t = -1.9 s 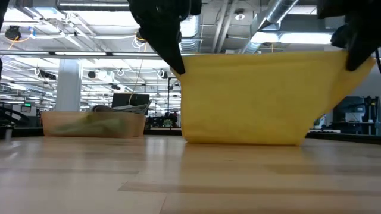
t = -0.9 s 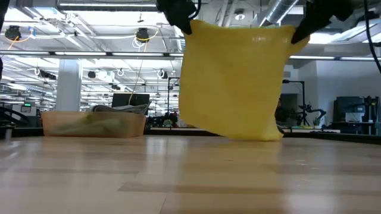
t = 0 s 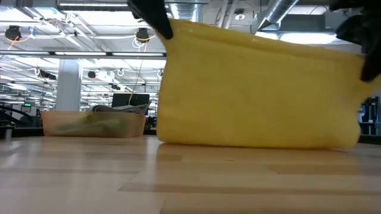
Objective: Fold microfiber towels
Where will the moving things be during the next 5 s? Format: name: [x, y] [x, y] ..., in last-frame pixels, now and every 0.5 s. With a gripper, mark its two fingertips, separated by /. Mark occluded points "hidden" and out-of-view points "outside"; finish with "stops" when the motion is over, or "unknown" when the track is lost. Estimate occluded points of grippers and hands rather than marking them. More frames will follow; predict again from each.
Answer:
yellow microfiber towel: [260, 94] [253, 109] [247, 121] [243, 127] [242, 136] [243, 140] stops
robot's left gripper: [165, 39]/[165, 39] [148, 89]/[148, 89] [153, 101]/[153, 101] [161, 105]/[161, 105] [161, 104]/[164, 107] [176, 107]/[173, 108] [176, 137]/[174, 140] [173, 132]/[172, 135] [161, 114]/[157, 117] [173, 135]/[171, 141] [171, 144]/[169, 150]
robot's right gripper: [369, 79]/[369, 79] [372, 103]/[371, 102] [319, 109]/[319, 108] [309, 117]/[307, 115] [307, 120]/[301, 113] [317, 121]/[305, 111] [315, 120]/[304, 111] [314, 120]/[304, 112] [311, 107]/[303, 100] [316, 94]/[306, 89] [311, 97]/[299, 93]

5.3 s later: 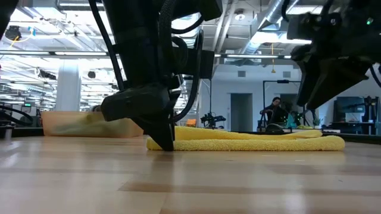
yellow microfiber towel: [243, 140] [243, 139] [245, 134] [264, 127] [278, 126] [292, 125] [297, 125] [302, 134] stops
robot's left gripper: [170, 147]/[168, 153] [168, 148]/[168, 149] [206, 113]/[206, 113] [249, 89]/[249, 89] [275, 71]/[275, 71] [288, 81]/[288, 81] [298, 88]/[298, 88] [299, 82]/[303, 87] [265, 94]/[269, 99] [272, 108]/[271, 115] [285, 123]/[287, 131]
robot's right gripper: [309, 108]/[298, 104] [306, 116]/[297, 111] [310, 109]/[302, 106] [325, 83]/[319, 82] [327, 79]/[321, 78] [339, 83]/[333, 81] [340, 82]/[335, 81] [340, 82]/[335, 81] [337, 76]/[329, 76] [341, 75]/[329, 77] [343, 74]/[331, 76]

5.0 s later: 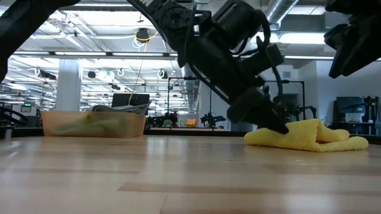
yellow microfiber towel: [304, 137] [307, 137] [311, 138] [288, 129] [257, 108] [216, 82] [165, 65] [127, 67] [102, 78] [111, 93] [122, 98]
robot's left gripper: [285, 123]/[287, 131] [281, 142]/[284, 150] [280, 157]/[281, 160] [262, 133]/[262, 133] [241, 86]/[241, 86] [207, 55]/[207, 55] [161, 43]/[161, 43] [129, 47]/[129, 47] [109, 63]/[109, 63] [115, 81]/[115, 81] [128, 90]/[128, 90]
robot's right gripper: [343, 74]/[331, 76] [342, 73]/[330, 75] [342, 72]/[330, 75] [342, 73]/[330, 75] [342, 73]/[330, 75] [338, 72]/[327, 74] [322, 73]/[314, 73] [307, 71]/[302, 71] [299, 72]/[297, 70] [293, 71]/[293, 69] [295, 72]/[294, 70]

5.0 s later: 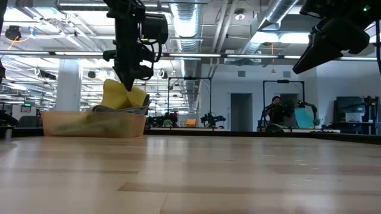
yellow microfiber towel: [122, 98] [123, 103] stops
robot's left gripper: [128, 90]/[128, 90] [127, 90]/[132, 93] [130, 83]/[131, 85] [130, 70]/[130, 70] [133, 61]/[133, 61] [121, 77]/[121, 77] [115, 88]/[115, 88] [98, 119]/[98, 119] [106, 95]/[106, 95] [106, 55]/[106, 55] [106, 60]/[106, 60]
robot's right gripper: [295, 72]/[294, 70] [297, 74]/[295, 71] [296, 55]/[295, 54] [309, 37]/[309, 37] [316, 31]/[316, 32] [318, 48]/[317, 48] [314, 55]/[314, 56] [317, 65]/[316, 66] [317, 66]/[316, 67] stops

